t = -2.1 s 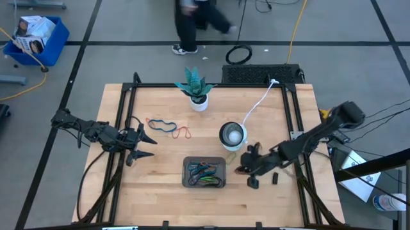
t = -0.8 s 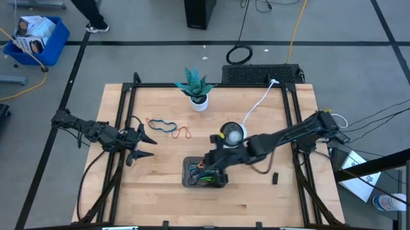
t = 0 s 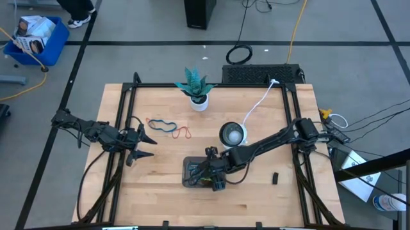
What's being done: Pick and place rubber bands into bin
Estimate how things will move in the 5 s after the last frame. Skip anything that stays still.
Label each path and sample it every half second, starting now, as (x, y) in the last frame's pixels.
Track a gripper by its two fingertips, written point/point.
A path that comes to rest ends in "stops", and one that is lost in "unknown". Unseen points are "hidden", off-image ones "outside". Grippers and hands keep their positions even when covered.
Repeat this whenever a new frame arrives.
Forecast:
robot's right gripper: (205, 171)/(205, 171) (208, 170)/(208, 170) (207, 173)/(207, 167) (214, 168)/(213, 160) (233, 164)/(231, 157) (230, 169)/(230, 163) (228, 167)/(229, 161) (226, 170)/(227, 165) (227, 171)/(227, 168) (225, 178)/(225, 174) (225, 176)/(226, 168)

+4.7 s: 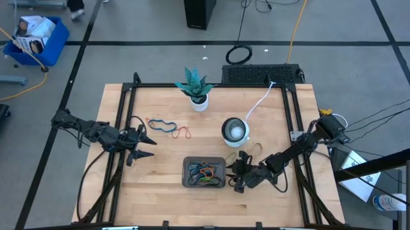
light green rubber band: (231, 158) (231, 158) (231, 158) (230, 159) (230, 159) (232, 164) (237, 169) (236, 157) (211, 160) hidden hidden
robot's right gripper: (224, 174)/(225, 168) (225, 173)/(226, 165) (226, 166)/(227, 160) (225, 165)/(227, 159) (227, 162)/(227, 162) (228, 168)/(228, 168) (235, 174)/(235, 174) (243, 159)/(243, 159) (209, 161)/(209, 161) (208, 172)/(208, 172) (209, 174)/(209, 174)

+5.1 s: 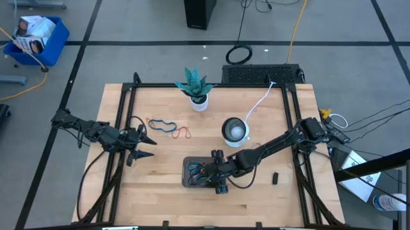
tan rubber band: (254, 151) (254, 151) hidden hidden (254, 151) (252, 154) (247, 161) (242, 167) (230, 161) (217, 156) (207, 162)
robot's right gripper: (209, 174)/(209, 173) (209, 177)/(208, 171) (217, 170)/(216, 161) (243, 168)/(242, 161) (247, 170)/(246, 163) (246, 170)/(246, 165) (246, 168)/(246, 167) (237, 172)/(237, 172) (237, 161)/(237, 161) (224, 150)/(224, 150) (207, 164)/(207, 164)

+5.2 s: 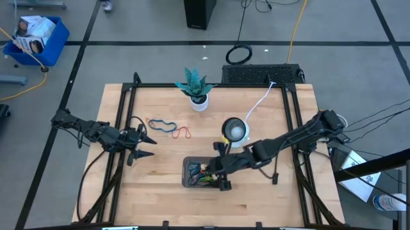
robot's right gripper: (205, 169)/(205, 169) (201, 177)/(201, 177) (204, 172)/(204, 172) (206, 173)/(206, 173) (206, 175)/(206, 171) (227, 182)/(223, 174) (268, 177)/(271, 170) (265, 177)/(271, 173) (270, 176)/(277, 174) (273, 176)/(280, 174) (268, 180)/(275, 177)

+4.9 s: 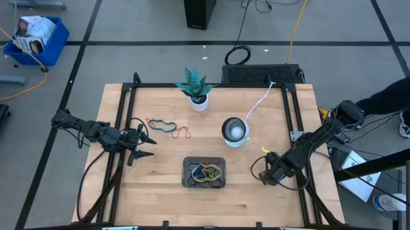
robot's right gripper: (270, 179)/(277, 176) (270, 180)/(276, 177) (274, 179)/(274, 179) (247, 176)/(247, 175) (244, 159)/(244, 159) (216, 158)/(216, 158) (206, 166)/(206, 166) (206, 167)/(206, 167) (206, 169)/(206, 165) (206, 171)/(207, 163) (206, 168)/(206, 160)

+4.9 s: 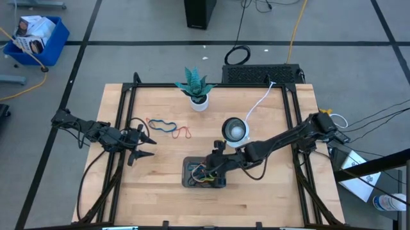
robot's left gripper: (156, 144)/(154, 155) (156, 144)/(154, 154) (156, 144)/(154, 154) (157, 141)/(155, 150) (157, 130)/(156, 139) (163, 117)/(165, 129) (168, 117)/(168, 128) (165, 121)/(166, 130) (167, 126)/(167, 133) (167, 133)/(167, 133) (171, 129)/(171, 129)
robot's right gripper: (205, 168)/(206, 160) (212, 163)/(212, 154) (232, 158)/(232, 149) (251, 155)/(249, 146) (265, 145)/(263, 137) stops

